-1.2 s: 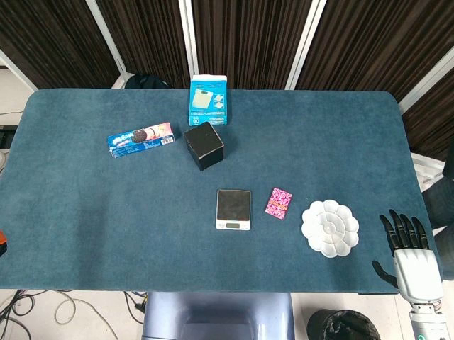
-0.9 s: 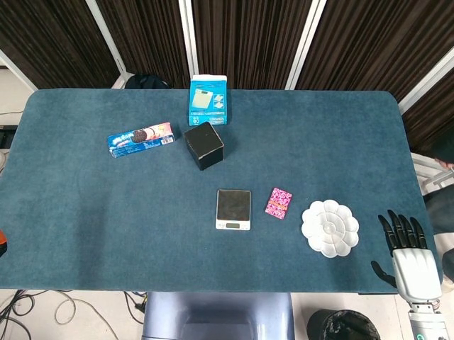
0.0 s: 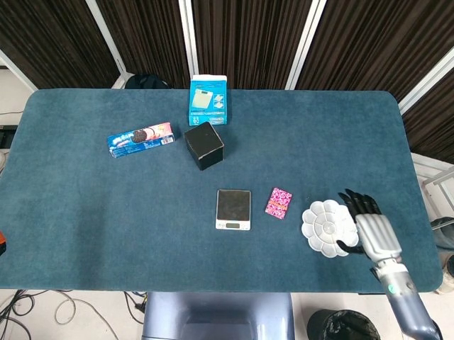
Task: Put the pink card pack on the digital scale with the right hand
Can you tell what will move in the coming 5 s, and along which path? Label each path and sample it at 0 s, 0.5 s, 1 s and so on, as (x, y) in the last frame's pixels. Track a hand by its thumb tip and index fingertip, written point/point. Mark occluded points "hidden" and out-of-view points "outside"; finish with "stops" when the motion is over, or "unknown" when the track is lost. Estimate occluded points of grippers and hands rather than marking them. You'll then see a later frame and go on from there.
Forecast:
pink patterned card pack: (279, 203) (279, 203) (279, 203) (279, 203) (278, 203) (277, 203) (273, 201) (259, 200) (242, 201) (235, 204) (232, 205)
right robot hand: (337, 241)/(339, 193) (304, 229)/(302, 184) (280, 223)/(279, 181) (277, 222)/(277, 181) (278, 221)/(278, 180) (276, 219)/(277, 178) (271, 217)/(272, 176) (258, 216)/(258, 174) (241, 217)/(238, 174) (235, 220)/(230, 178) (232, 222)/(227, 180)

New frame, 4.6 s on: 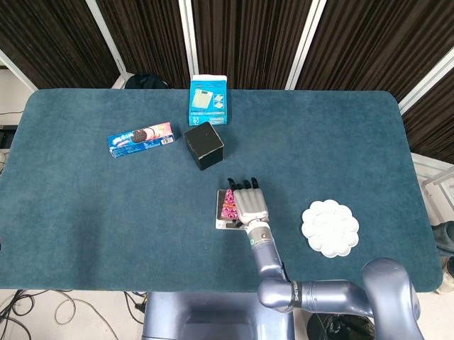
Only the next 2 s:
right robot hand: (233, 221)/(228, 178) (232, 222)/(227, 181) (232, 223)/(227, 181) (241, 226)/(232, 182) (316, 242)/(311, 197)

